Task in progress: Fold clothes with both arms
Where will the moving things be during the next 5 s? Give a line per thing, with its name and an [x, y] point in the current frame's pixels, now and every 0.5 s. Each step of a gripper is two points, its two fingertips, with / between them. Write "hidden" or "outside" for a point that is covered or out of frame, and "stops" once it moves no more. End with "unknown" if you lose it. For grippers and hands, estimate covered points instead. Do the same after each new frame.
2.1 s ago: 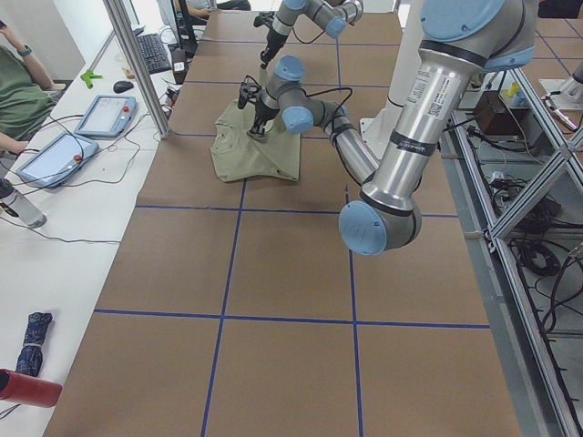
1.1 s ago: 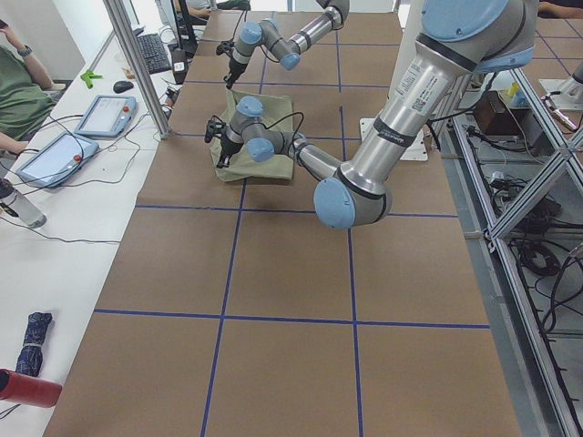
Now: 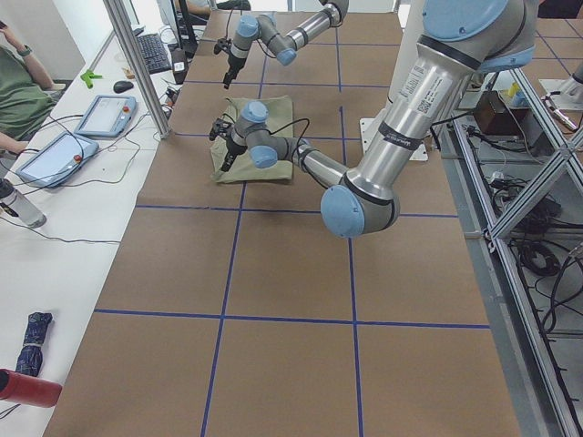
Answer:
olive green shirt: [254, 139] [254, 139] [254, 139] [254, 139] [254, 139] [254, 140] [249, 146] [244, 152] [238, 158] [229, 163] [224, 166]
robot's left gripper: [223, 171]/[228, 160] [261, 173]/[266, 154] [287, 180]/[287, 166] [288, 183]/[287, 171] [287, 180]/[286, 171] [287, 178]/[286, 174] [284, 179]/[284, 178] [250, 194]/[250, 194] [198, 200]/[198, 200] [172, 200]/[173, 199] [180, 194]/[189, 180]

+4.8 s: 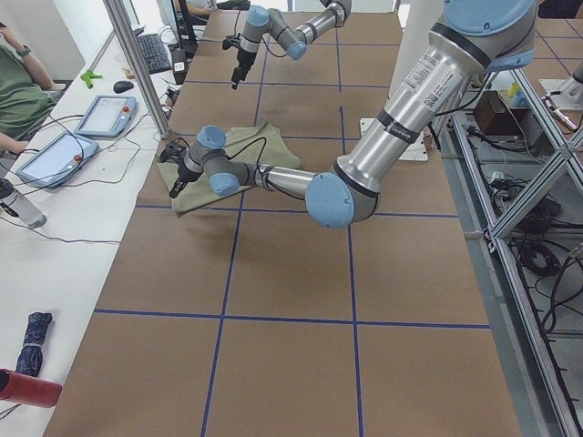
olive green shirt: [224, 166] [224, 166] [224, 166] [224, 166] [224, 166] [225, 165] [233, 158] [251, 142] [257, 138] [260, 137] [261, 137]
robot's left gripper: [173, 196]/[179, 188] [186, 191]/[199, 173] [190, 191]/[201, 172] stops
robot's right gripper: [234, 90]/[242, 82] [222, 112]/[232, 105] [227, 129]/[235, 122] [230, 133]/[237, 126] [232, 133]/[237, 128] [234, 130]/[235, 130] [250, 121]/[250, 121] [276, 112]/[277, 112] [289, 108]/[290, 107] [287, 107]/[288, 99] [300, 115]/[298, 105]

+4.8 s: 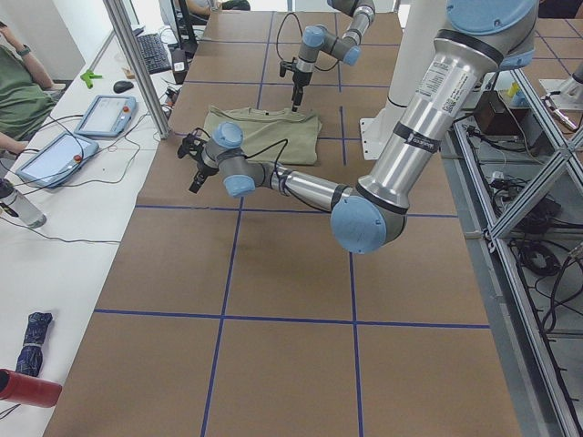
robot's left gripper: [193, 190]/[204, 171] [193, 190]/[204, 172] [193, 191]/[204, 173] [193, 191]/[204, 172] [193, 191]/[204, 172] [194, 192]/[205, 173] [197, 187]/[208, 169] [244, 166]/[248, 145] [293, 158]/[291, 137] [311, 160]/[307, 143] [313, 165]/[309, 148]
robot's right gripper: [294, 112]/[294, 102] [306, 119]/[303, 108] [311, 121]/[308, 114] [307, 117]/[306, 116] [306, 108]/[306, 108] [313, 109]/[313, 108] [313, 110]/[314, 105] [306, 102]/[311, 99] [300, 97]/[308, 96] stops

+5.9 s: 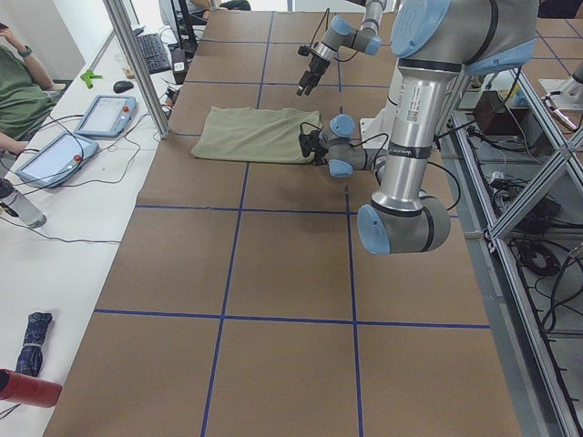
olive green shirt: [259, 136] [258, 136] [258, 136] [257, 136] [257, 135] [261, 134] [264, 133] [286, 136] [285, 140] [280, 141] [277, 142]
robot's left gripper: [313, 163]/[309, 148] [310, 155]/[309, 153] [310, 154]/[309, 152] [310, 152]/[309, 150] [310, 151]/[309, 150] [310, 149]/[310, 148] [320, 124]/[319, 122] [333, 106]/[332, 105] [311, 125]/[311, 124] [281, 138]/[280, 137] [262, 148]/[262, 147]
robot's right gripper: [298, 96]/[306, 96] [298, 98]/[306, 97] [306, 109]/[315, 105] [309, 121]/[318, 116] [308, 123]/[316, 119] [311, 122]/[312, 122] [314, 104]/[315, 104] [325, 86]/[326, 86] [304, 99]/[305, 99] [279, 110]/[280, 110] [264, 115]/[264, 115]

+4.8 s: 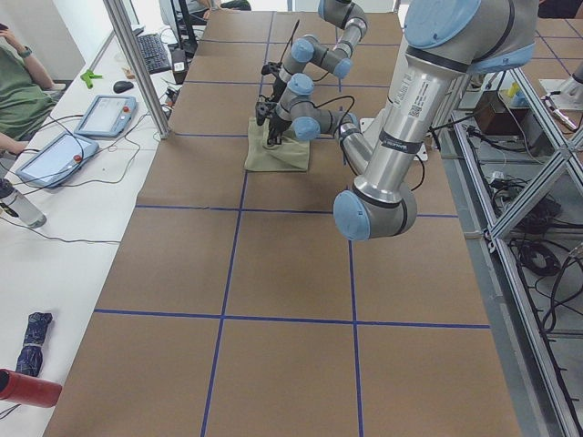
robot's left gripper: [268, 144]/[268, 143] [258, 154]/[258, 152] [247, 157]/[250, 142] [237, 159]/[244, 141] stops
robot's right gripper: [268, 114]/[269, 114] [259, 117]/[260, 117] [252, 116]/[260, 109] [269, 129]/[273, 119] [270, 137]/[271, 124] [264, 137]/[265, 123] [246, 127]/[249, 113] [233, 120]/[237, 107] [247, 123]/[255, 112] [257, 122]/[262, 116] [259, 123]/[264, 118]

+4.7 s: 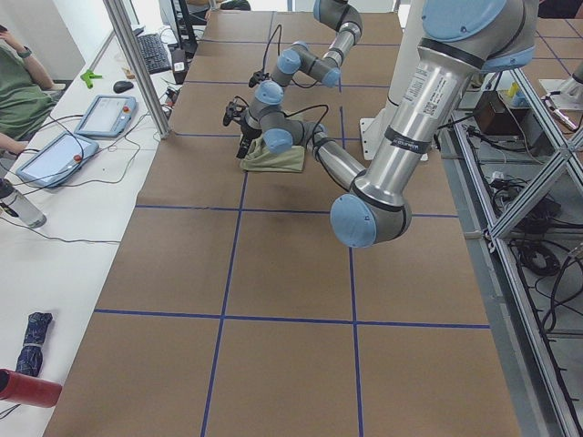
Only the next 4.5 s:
robot's left gripper: [239, 157]/[245, 139] [239, 157]/[245, 139] [239, 157]/[245, 139] [239, 157]/[246, 138] [240, 157]/[246, 139] [245, 160]/[249, 141] [252, 161]/[249, 144] [249, 160]/[245, 147] [245, 160]/[244, 154] [241, 161]/[241, 161]
robot's right gripper: [258, 123]/[263, 117] [260, 123]/[264, 118] [261, 121]/[261, 121] [253, 116]/[253, 116] [245, 119]/[246, 118] [234, 115]/[242, 107] [231, 105]/[239, 95] stops

